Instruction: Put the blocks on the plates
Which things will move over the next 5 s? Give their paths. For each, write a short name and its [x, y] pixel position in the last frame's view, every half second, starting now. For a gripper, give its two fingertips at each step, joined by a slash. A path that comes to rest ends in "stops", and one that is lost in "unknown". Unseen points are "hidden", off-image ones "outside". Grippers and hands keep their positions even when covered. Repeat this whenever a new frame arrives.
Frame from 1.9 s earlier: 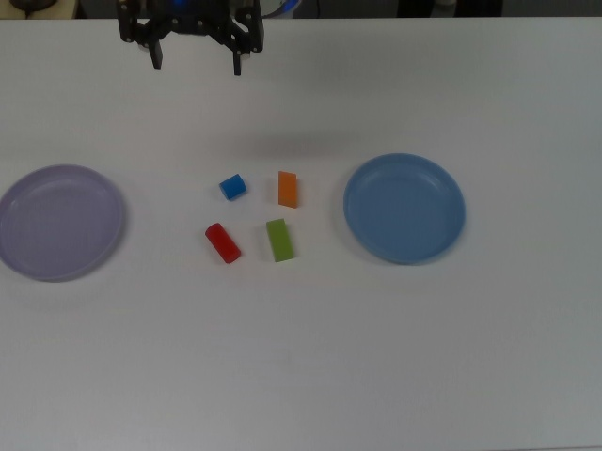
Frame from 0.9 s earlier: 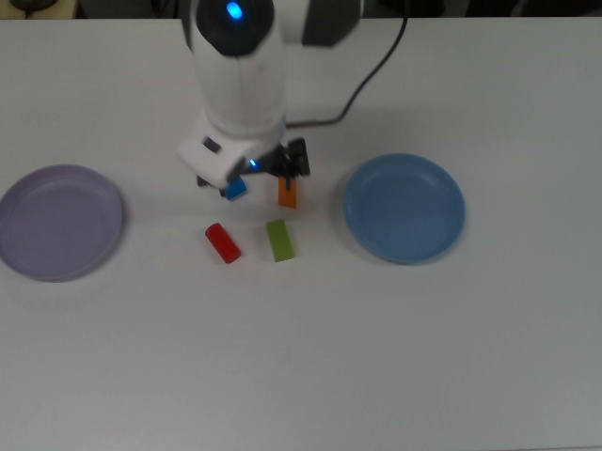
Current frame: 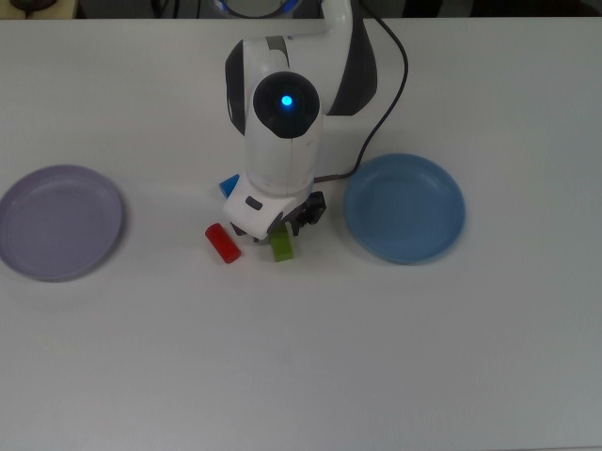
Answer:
green rectangular block: [280, 240] [277, 242] [315, 217] [369, 212] [387, 218] stops
orange block: hidden hidden [288, 190] [288, 190] [288, 190] [288, 190] [288, 190] [288, 190] [288, 190] [291, 189] [318, 182]
gripper: [256, 237]/[295, 231] [266, 238]/[284, 235] [287, 217]/[306, 213] [361, 198]/[379, 193] [377, 214]/[395, 209] [366, 217]/[404, 206] [307, 203]/[362, 195] [269, 171]/[320, 169] [270, 185]/[314, 184] [280, 193]/[298, 193] [302, 184]/[321, 183]

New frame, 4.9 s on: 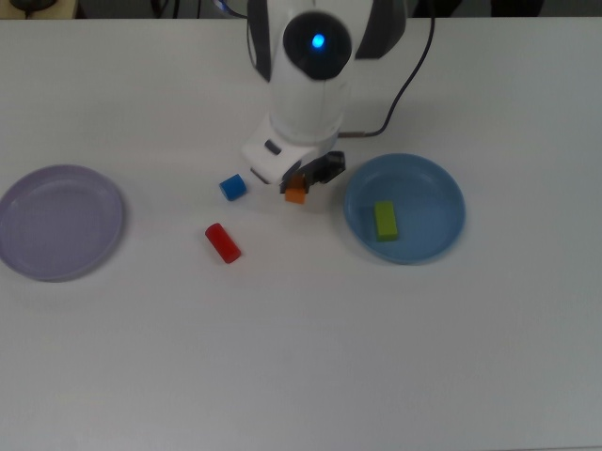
orange block: [296, 186] [400, 169] [414, 193] [423, 205] stops
red cylinder block: [223, 243] [223, 243] [223, 243] [223, 243] [223, 243] [223, 243] [223, 243] [207, 242] [149, 229] [80, 211] [64, 209]
gripper: [284, 190]/[303, 190] [384, 173]/[403, 170] [407, 208]/[425, 204] [404, 208]/[439, 199] [318, 226]/[376, 223] [192, 245]/[249, 233] [204, 246]/[238, 234] [210, 243]/[228, 237] [131, 223]/[153, 220] [80, 210]/[101, 210] [58, 202]/[79, 204]

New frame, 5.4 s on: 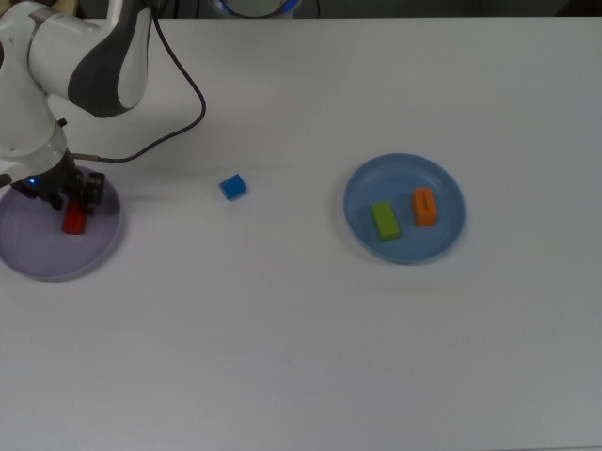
red cylinder block: [75, 215] [84, 214] [99, 215] stops
small blue block: [233, 187] [233, 187] [233, 187] [233, 187] [233, 187] [230, 186] [147, 191] [64, 228] [46, 235] [47, 237] [49, 240]
gripper: [63, 206]/[91, 209] [67, 186]/[121, 198] [178, 169]/[232, 186] [206, 177]/[256, 193] [207, 187]/[257, 179] [218, 187]/[241, 182] [157, 184]/[181, 183] [45, 227]/[69, 233] [38, 227]/[61, 234] [31, 223]/[79, 238] [89, 178]/[147, 195]

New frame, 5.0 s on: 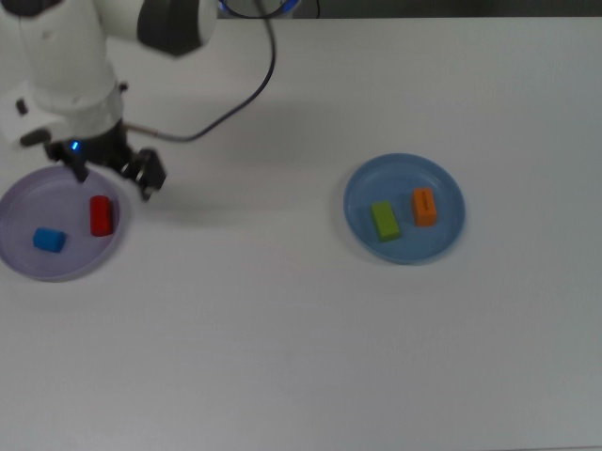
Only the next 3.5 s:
gripper: [89, 178]/[147, 195] [185, 113]/[246, 130] [175, 82]/[243, 97] [179, 67]/[249, 80] [195, 68]/[266, 79] [203, 69]/[274, 79] [192, 68]/[264, 78] [191, 67]/[262, 77]

